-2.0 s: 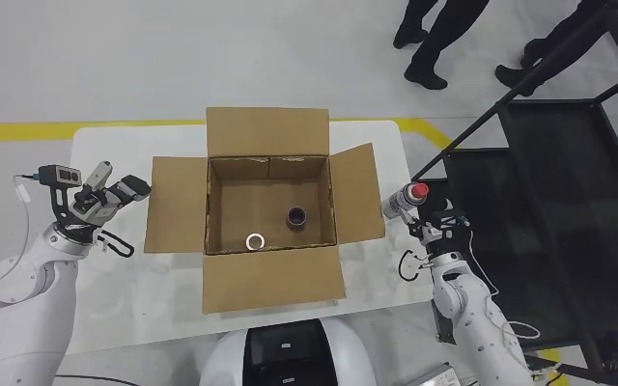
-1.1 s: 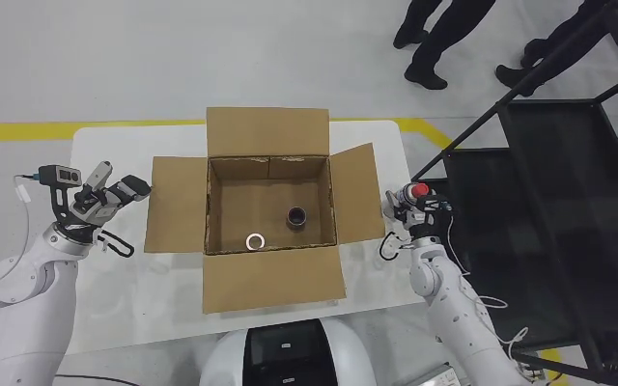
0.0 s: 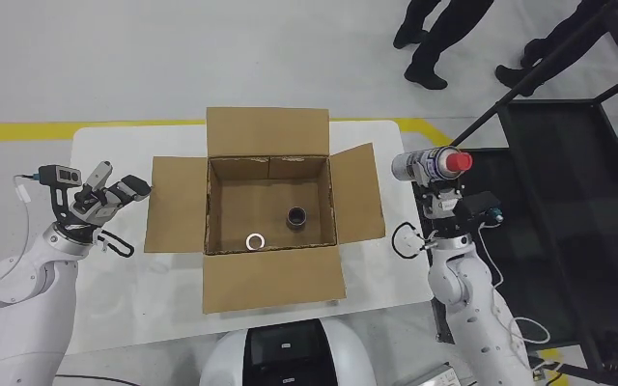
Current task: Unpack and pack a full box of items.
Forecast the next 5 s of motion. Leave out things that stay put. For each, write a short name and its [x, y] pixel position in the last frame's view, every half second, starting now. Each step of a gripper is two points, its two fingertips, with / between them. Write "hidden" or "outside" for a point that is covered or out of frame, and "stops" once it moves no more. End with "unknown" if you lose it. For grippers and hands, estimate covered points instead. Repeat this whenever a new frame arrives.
blue spray can with red cap: [431, 164] [368, 178] [349, 179] [330, 180] [304, 181] [275, 181] [266, 190] [261, 200] [258, 208] stops
robot's left gripper: [146, 177]/[104, 165] [146, 177]/[104, 165] [146, 177]/[104, 165] [146, 177]/[104, 165] [146, 177]/[104, 165] [146, 177]/[104, 165] [135, 172]/[90, 158] [132, 180]/[100, 156] [161, 190]/[136, 174] [175, 194]/[138, 182] [200, 195]/[173, 191]
robot's right gripper: [416, 160]/[445, 154] [353, 179]/[379, 160] [310, 190]/[336, 168] [310, 186]/[336, 165] [270, 187]/[286, 159] [265, 198]/[274, 170] [256, 209]/[274, 153] [262, 196]/[306, 138] [278, 184]/[323, 138] [292, 173]/[337, 135] [359, 153]/[388, 143]

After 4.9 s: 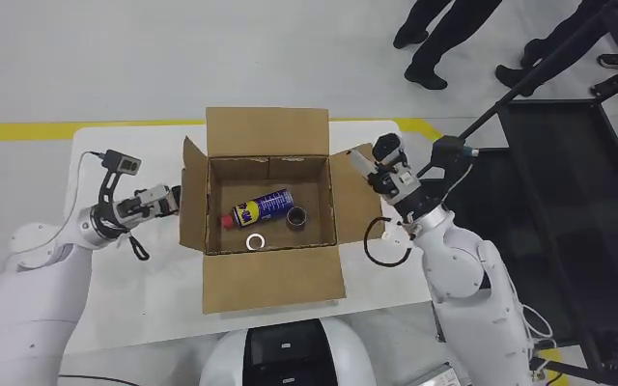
robot's left gripper: [195, 195]/[163, 190] [221, 195]/[207, 191] [226, 193]/[221, 186] [223, 193]/[217, 187] [223, 195]/[217, 191] [190, 187]/[154, 178] [178, 190]/[138, 184] stops
robot's right gripper: [347, 154]/[382, 139] [380, 162]/[402, 166] [352, 185]/[370, 186] [284, 210]/[308, 196] [282, 216]/[312, 204] [304, 207]/[326, 187] [314, 202]/[333, 186] [318, 206]/[337, 194] [347, 256]/[370, 269] [325, 268]/[329, 290] [346, 207]/[320, 241]

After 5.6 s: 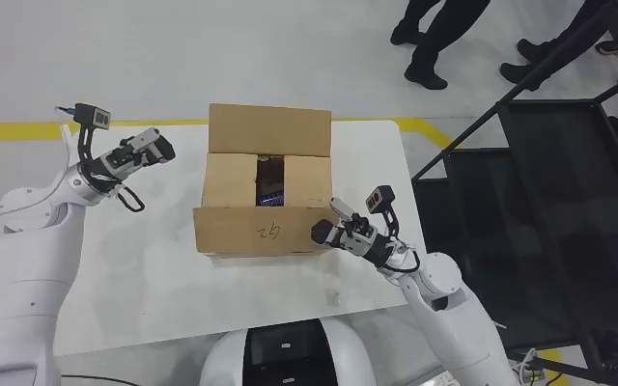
robot's left gripper: [174, 142]/[154, 133] [178, 138]/[159, 128] [184, 128]/[173, 116] [199, 123]/[198, 108] [209, 121]/[217, 109] [216, 117]/[207, 96] [221, 141]/[208, 122] [226, 171]/[215, 153] [223, 187]/[218, 171] [221, 194]/[218, 178] [221, 194]/[218, 178]
robot's right gripper: [333, 199]/[313, 229] [322, 202]/[307, 231] [318, 199]/[316, 223] [316, 206]/[316, 227] [321, 206]/[319, 227] [319, 208]/[319, 230] [316, 206]/[320, 229] [319, 201]/[327, 224] [318, 202]/[330, 224] [351, 192]/[355, 214] [333, 220]/[343, 238]

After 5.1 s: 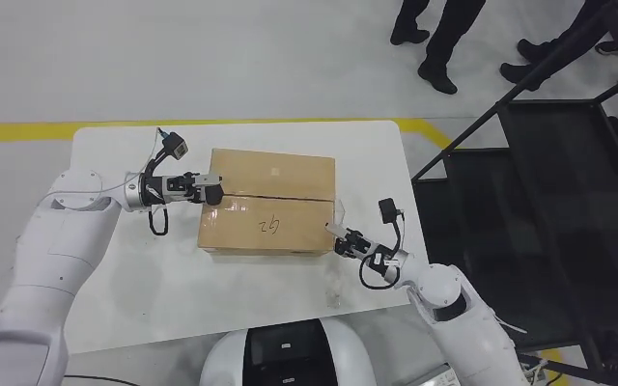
brown cardboard box: [269, 203] [262, 198] [260, 197] [260, 197] [260, 197] [256, 196] stops
clear packing tape strip: [335, 251] [333, 248] [339, 234] [349, 201] [353, 188] stops
robot's right gripper: [326, 223]/[338, 240] [313, 220]/[326, 233] [314, 203]/[331, 218] [346, 201]/[365, 218] [335, 202]/[334, 234] [333, 179]/[321, 214] [342, 169]/[322, 200] [359, 177]/[335, 202] [359, 181]/[336, 210] [340, 184]/[323, 217] [345, 169]/[324, 200]

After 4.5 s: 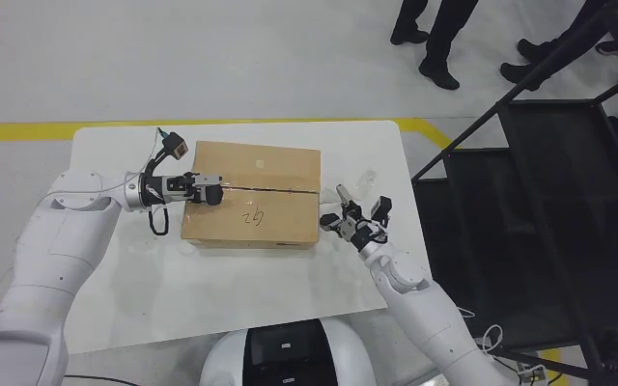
robot's right gripper: [340, 184]/[323, 217] [345, 169]/[324, 200] [362, 174]/[336, 198] [366, 173]/[339, 196] [362, 171]/[340, 189] [351, 182]/[350, 182] [376, 177]/[350, 198] [366, 182]/[341, 208] [368, 174]/[341, 201] [370, 176]/[346, 196] [369, 178]/[369, 178]

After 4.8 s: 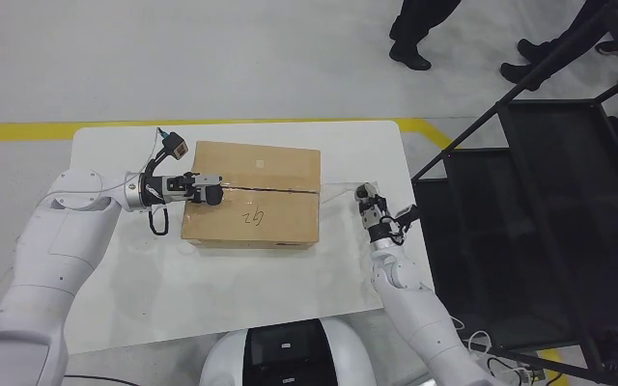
brown cardboard box: [253, 195] [257, 195] [259, 195] [262, 197] [271, 200] [276, 202] [276, 202] [275, 203] [275, 204] [272, 207] [267, 211]
clear packing tape strip: [351, 191] [360, 181] [355, 179] [351, 178] [364, 177] [372, 179] [367, 181] [355, 179] [342, 178] [329, 179] [314, 186]
robot's left gripper: [221, 194]/[219, 178] [222, 191]/[220, 175] [222, 186]/[218, 170] [182, 159]/[172, 139] [214, 182]/[215, 161] [205, 164]/[188, 146] [227, 188]/[217, 174] [225, 188]/[223, 170] [224, 186]/[223, 167] stops
robot's right gripper: [367, 180]/[362, 184] [377, 170]/[377, 170] [372, 170]/[372, 170] [350, 172]/[350, 172] [366, 166]/[366, 166] [386, 169]/[386, 169] [387, 173]/[387, 173] [385, 173]/[385, 173] [342, 176]/[342, 176] [305, 188]/[305, 188] [289, 202]/[289, 202]

